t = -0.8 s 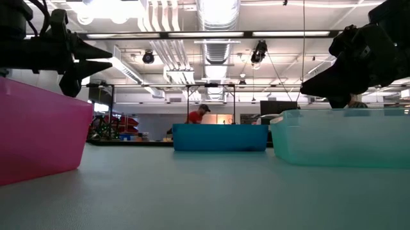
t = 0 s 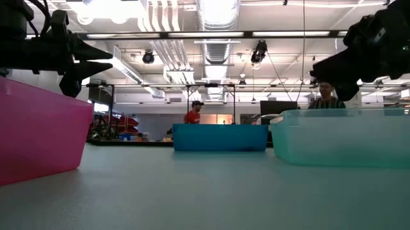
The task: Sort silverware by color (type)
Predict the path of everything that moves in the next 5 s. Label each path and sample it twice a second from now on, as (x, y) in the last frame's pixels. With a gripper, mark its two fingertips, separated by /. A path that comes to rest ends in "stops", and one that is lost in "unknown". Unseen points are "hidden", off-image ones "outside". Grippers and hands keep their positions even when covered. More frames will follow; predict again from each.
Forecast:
robot's right gripper: (312, 72)/(310, 77) (314, 58)/(311, 64) (323, 24)/(320, 31) stops

